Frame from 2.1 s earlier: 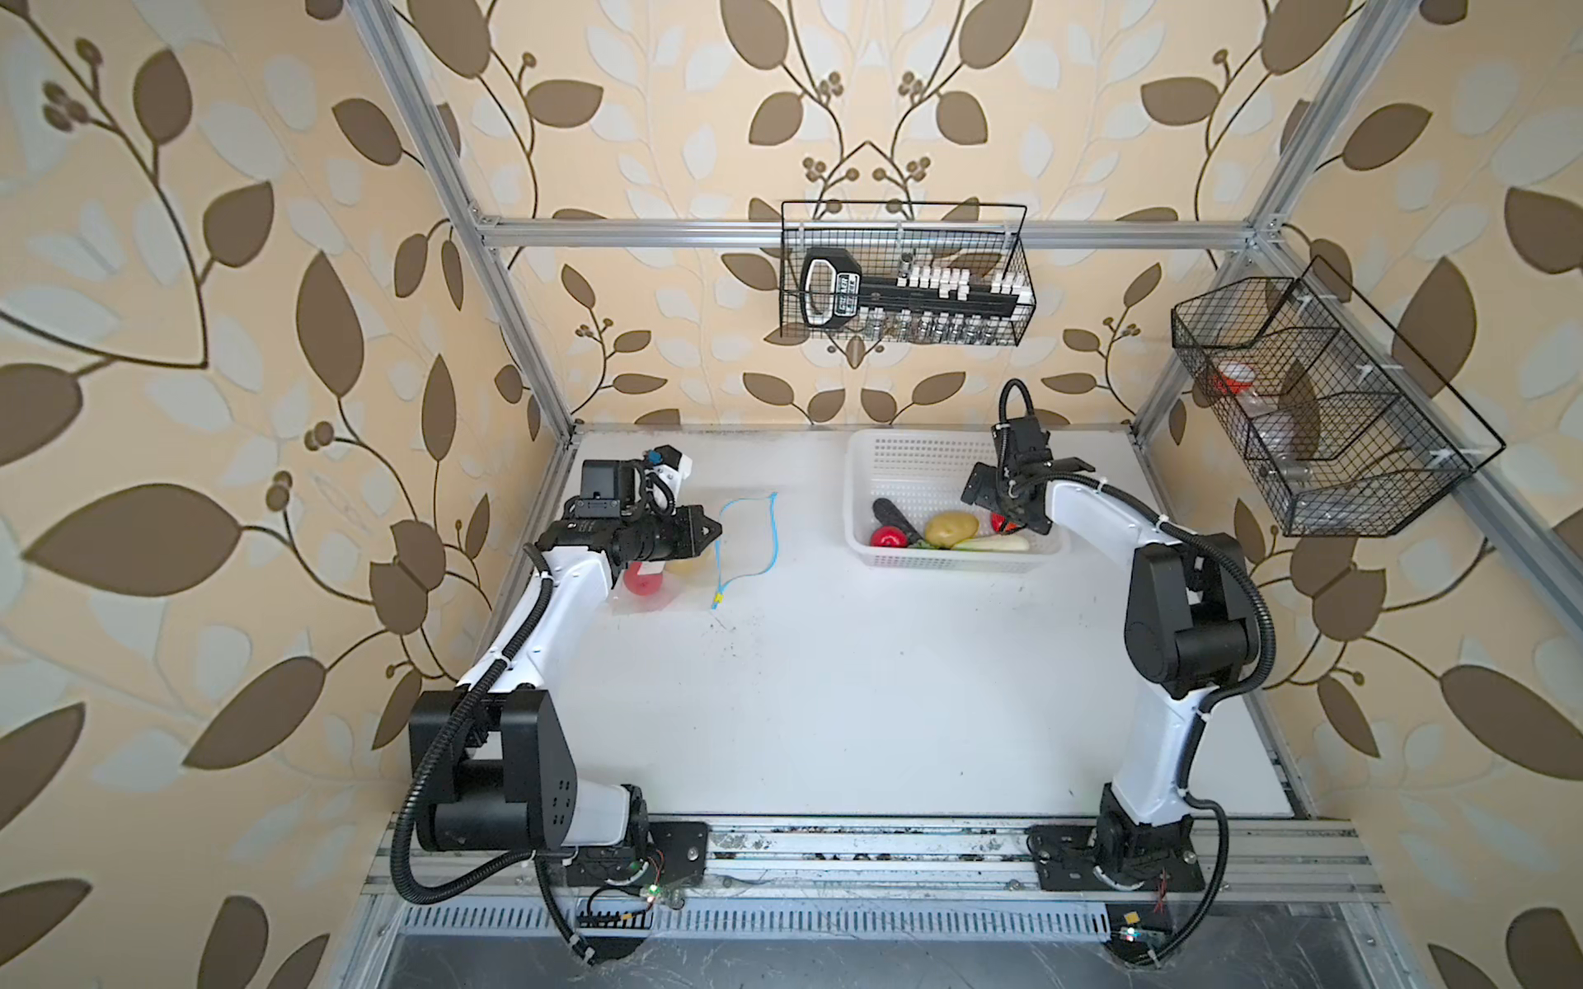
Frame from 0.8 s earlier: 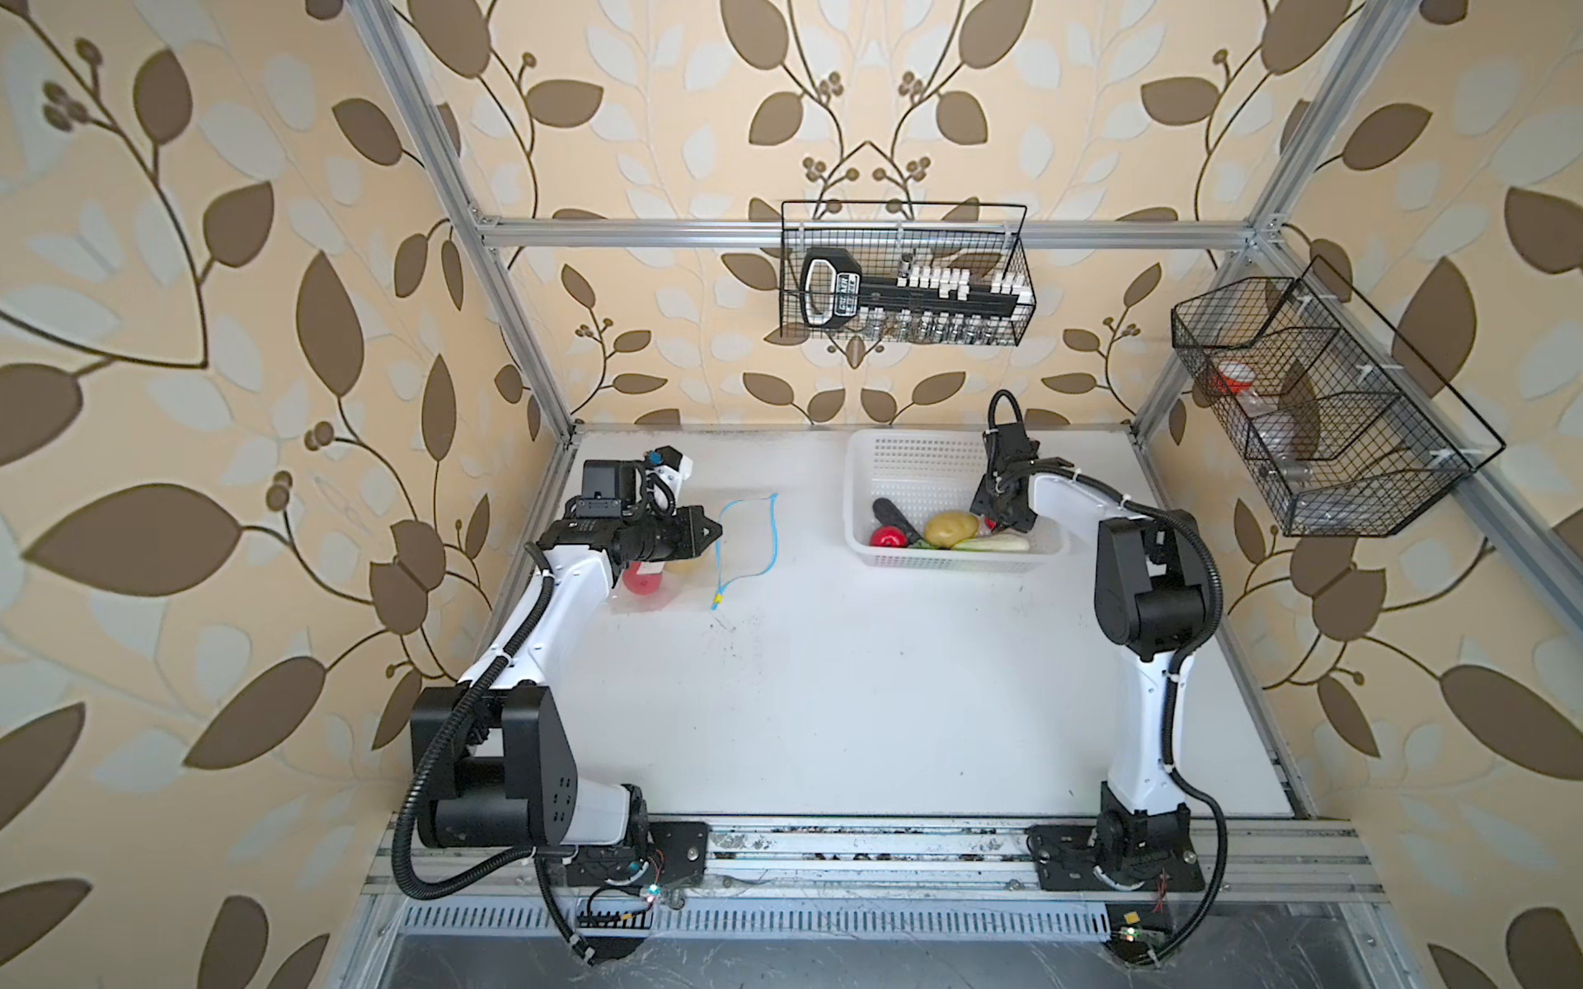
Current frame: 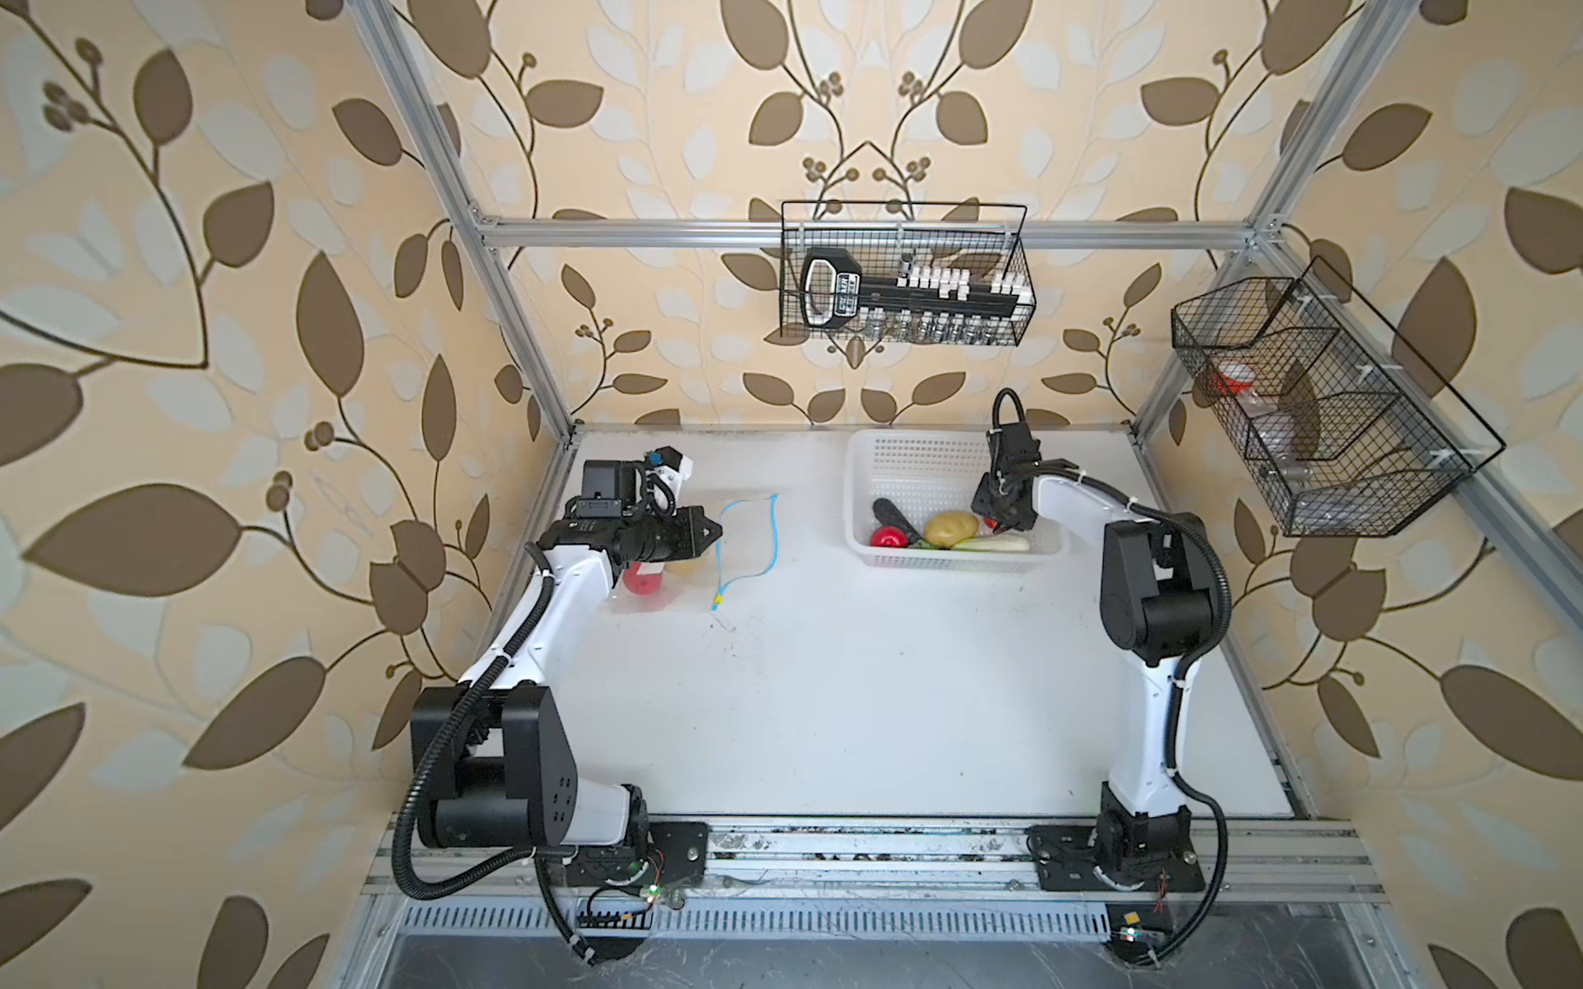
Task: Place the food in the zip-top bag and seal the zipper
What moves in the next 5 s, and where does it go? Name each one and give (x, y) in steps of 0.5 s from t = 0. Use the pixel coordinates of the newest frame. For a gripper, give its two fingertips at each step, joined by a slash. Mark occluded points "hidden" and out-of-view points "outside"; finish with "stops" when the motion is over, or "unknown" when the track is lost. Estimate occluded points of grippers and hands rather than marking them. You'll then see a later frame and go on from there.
red-yellow mango: (997, 519) (1002, 512) (994, 502) (983, 502) (962, 491) (933, 493) (891, 514) (849, 535) (808, 539) (772, 539) (752, 539)
robot's right gripper: (986, 504)/(1010, 514) (991, 501)/(1015, 511) (983, 490)/(1006, 503) (973, 493)/(996, 506) (947, 478)/(970, 490) (920, 493)/(942, 502) (877, 526)/(899, 532) (835, 538)/(856, 542) (790, 543)/(811, 545) (754, 534)/(775, 535) (738, 540)/(759, 542)

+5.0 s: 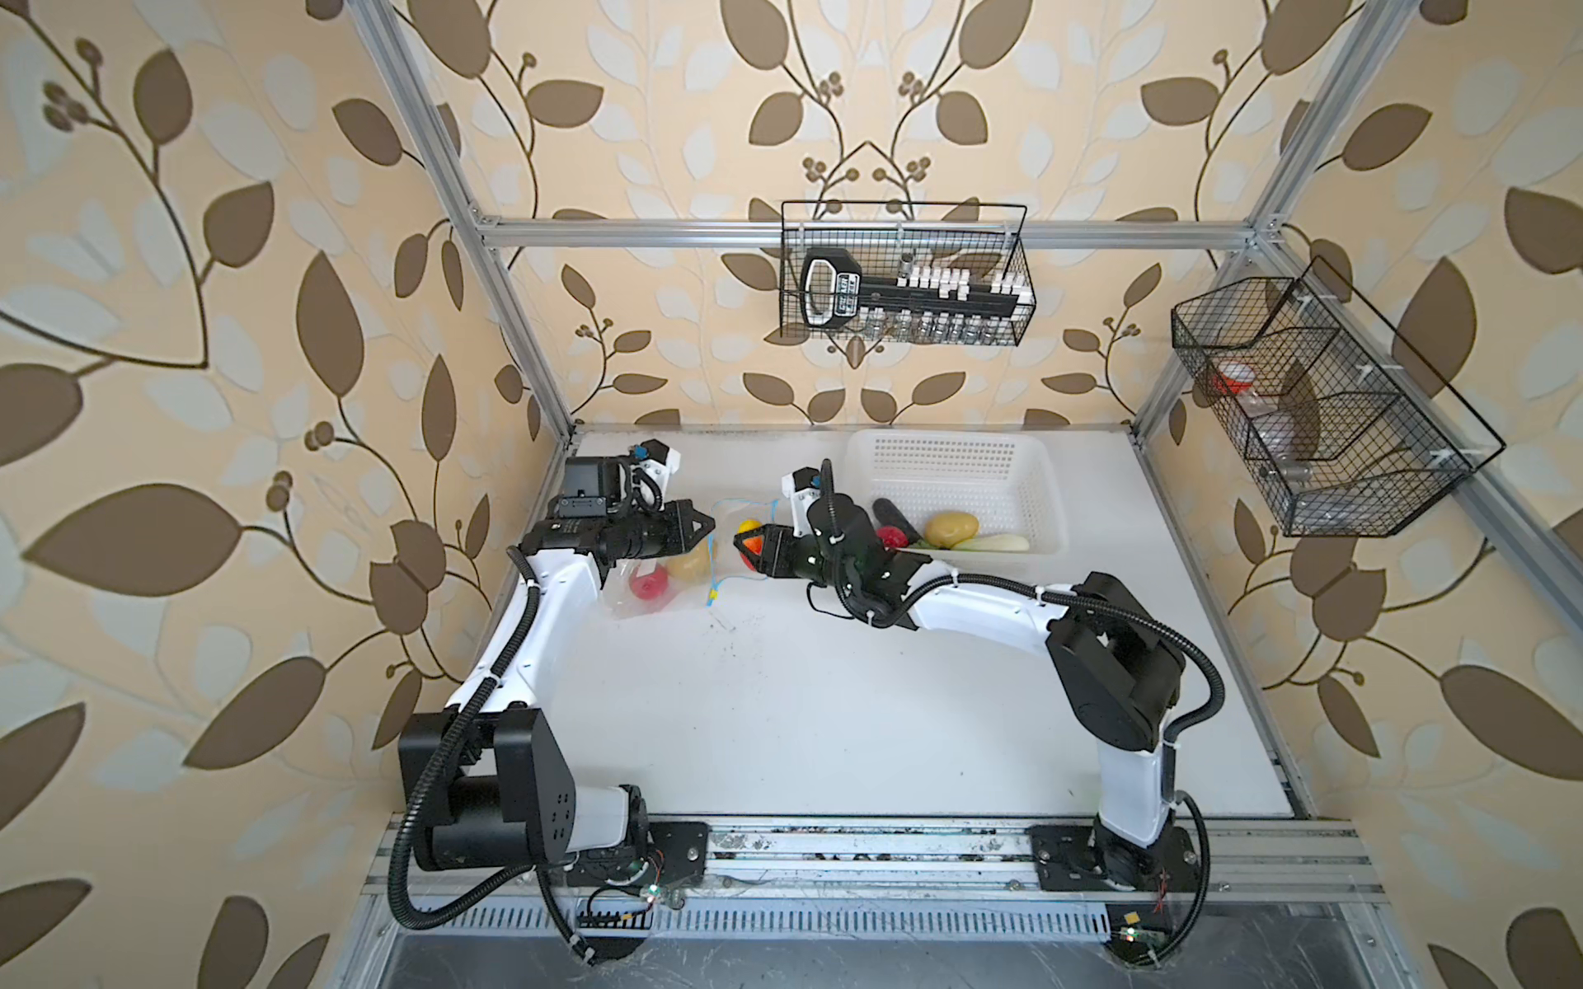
red-yellow mango: (752, 539) (730, 534) (727, 549) (725, 556) stops
robot's right gripper: (738, 540)/(759, 542) (715, 534)/(736, 536) (709, 540)/(742, 545) (733, 531)/(775, 536) (738, 532)/(788, 535) (776, 526)/(832, 534) (840, 478)/(892, 501) (890, 484)/(941, 510) (918, 493)/(970, 521) (926, 506)/(977, 535) (932, 502)/(981, 533)

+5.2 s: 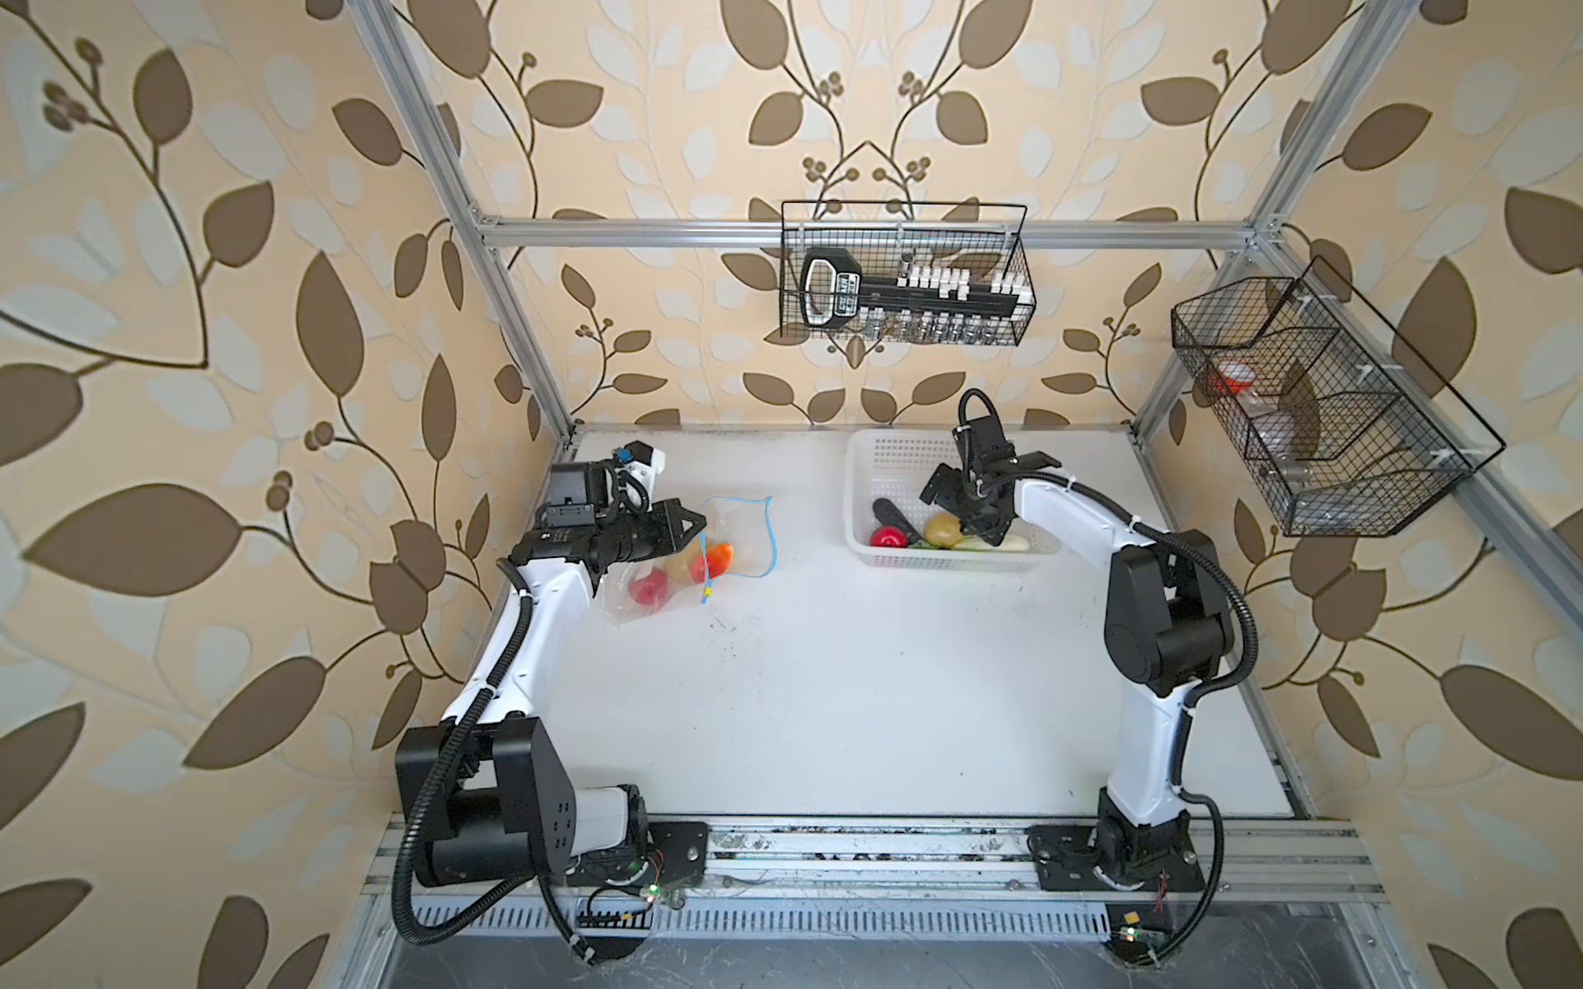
robot's right gripper: (930, 498)/(978, 528) (930, 499)/(974, 531) (930, 495)/(967, 525) (935, 500)/(954, 517) (932, 496)/(952, 516) (929, 500)/(956, 526) (917, 507)/(960, 535) (916, 485)/(968, 504) (920, 518)/(967, 525) stops

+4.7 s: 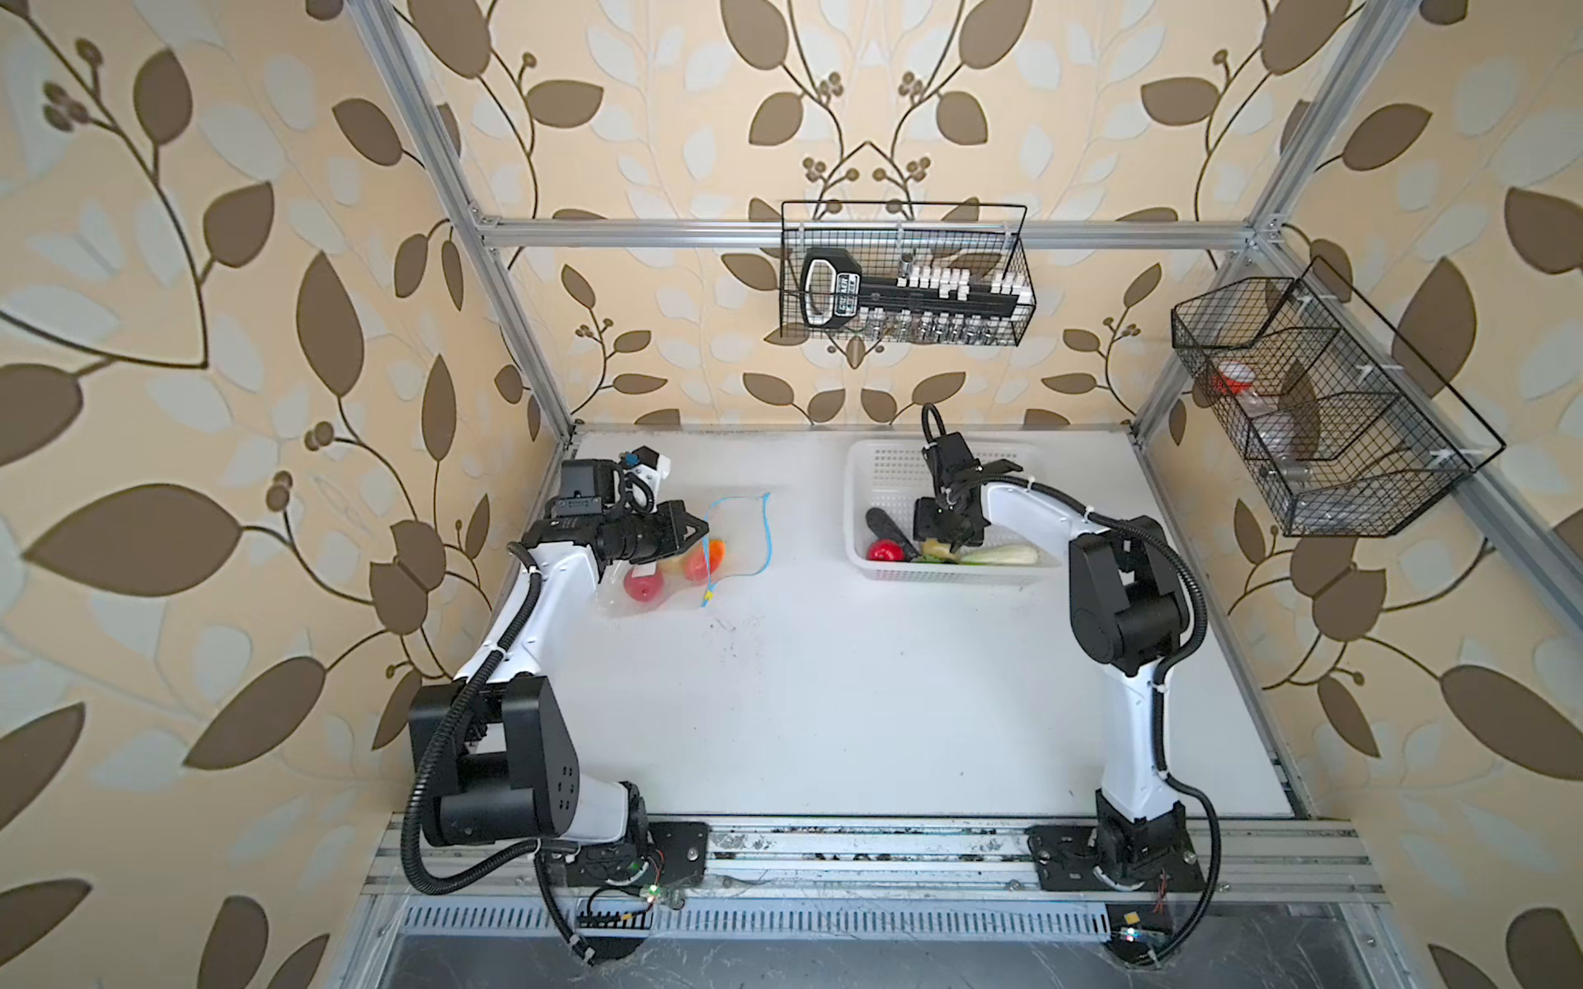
yellow potato: (940, 537) (944, 537) (950, 534) (944, 527) (941, 516) (928, 503) (898, 501) (868, 500) (839, 501) (809, 519) (785, 527)
robot's right gripper: (920, 533)/(956, 537) (927, 525)/(958, 531) (938, 512)/(966, 523) (937, 502)/(961, 518) (938, 496)/(959, 514) (924, 479)/(945, 497) (895, 473)/(916, 489) (867, 470)/(889, 484) (836, 470)/(858, 483) (804, 488)/(826, 499) (775, 499)/(797, 509)

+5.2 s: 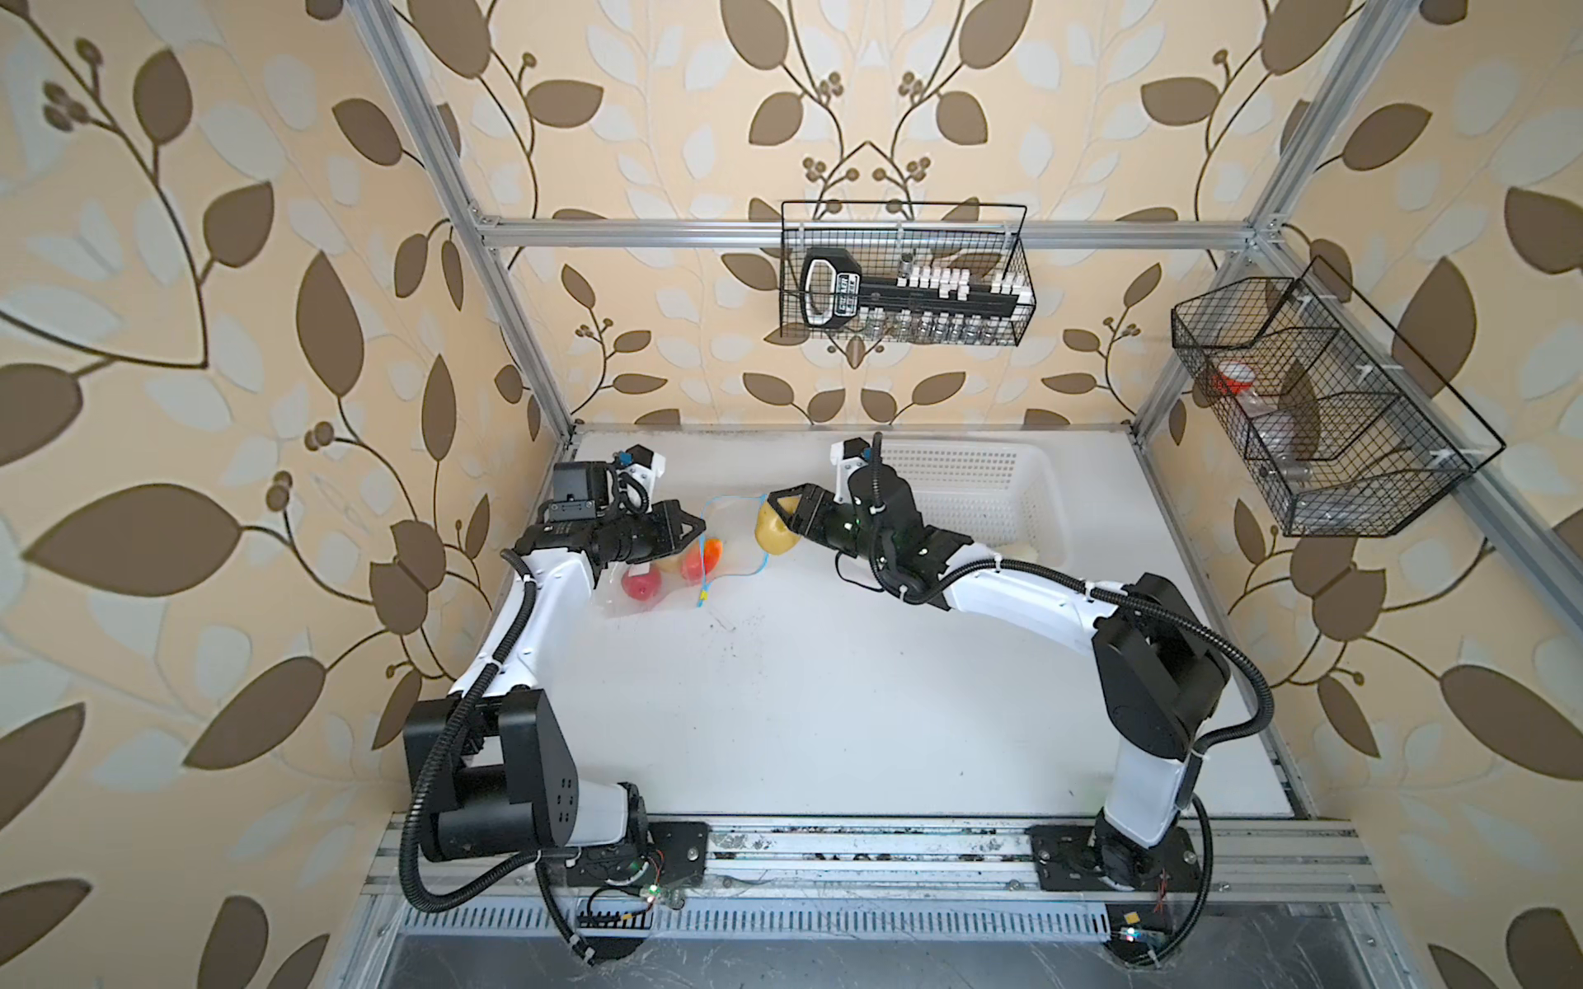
clear zip-top bag: (685, 549) (688, 551) (690, 554) (692, 556) (691, 556) (692, 559) (703, 569) stops
red-yellow mango: (705, 554) (707, 556) (707, 561) (709, 561) hidden hidden hidden (739, 571) stops
yellow potato: (777, 527) (754, 529) (727, 532) (705, 552) (690, 560) (690, 567) (704, 582) (714, 592) stops
red apple: (641, 584) (643, 584) (646, 586) (650, 588) (650, 586) (652, 589) (673, 602) (685, 611) stops
pink-yellow peach: (688, 566) (688, 566) (685, 569) (685, 569) hidden hidden hidden (747, 584) stops
robot's right gripper: (772, 498)/(795, 508) (751, 504)/(774, 513) (720, 505)/(745, 513) (705, 525)/(730, 533) (690, 533)/(714, 541) (680, 536)/(712, 545) (705, 521)/(748, 535) (703, 518)/(741, 531) (711, 507)/(745, 518) (731, 476)/(766, 489) (798, 453)/(843, 475)

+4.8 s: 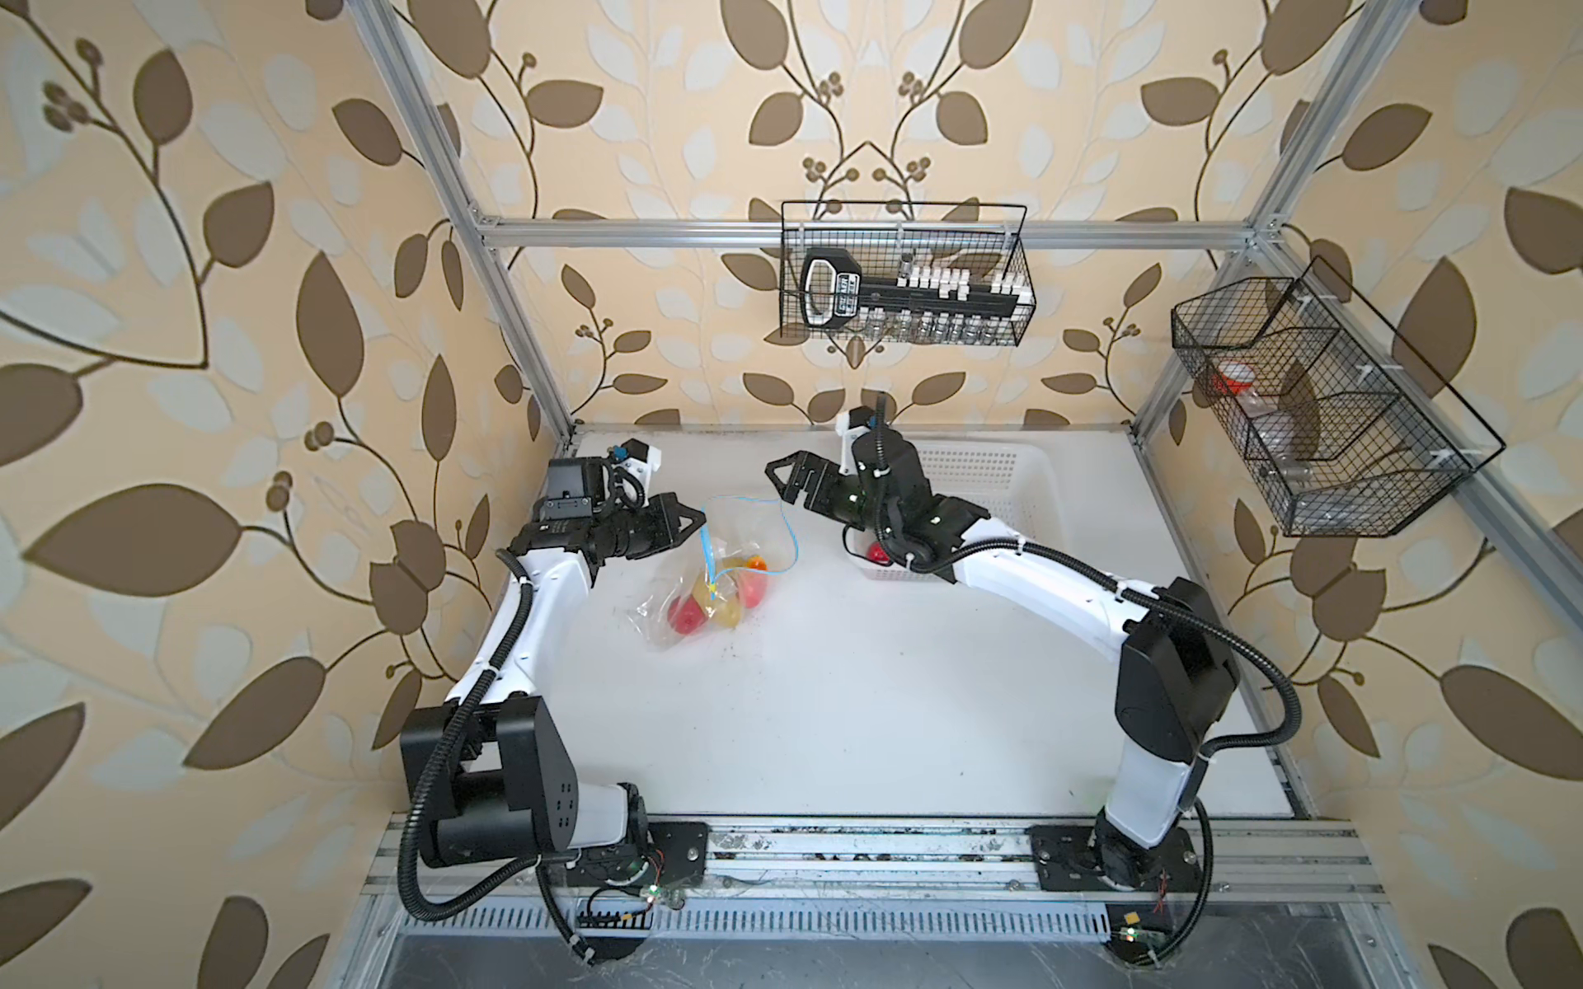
red tomato: (886, 551) (886, 551) (886, 551) (886, 551) (886, 551) (886, 551) (886, 550) (888, 549) (892, 545) (897, 512) (905, 508)
robot's right gripper: (770, 468)/(815, 486) (827, 459)/(873, 483) (876, 478)/(922, 499) (899, 498)/(954, 507) (921, 519)/(976, 526) (916, 537)/(964, 541) (892, 535)/(933, 538) (868, 553)/(912, 558) (873, 553)/(900, 559) (881, 511)/(908, 519) (891, 526)/(917, 537)

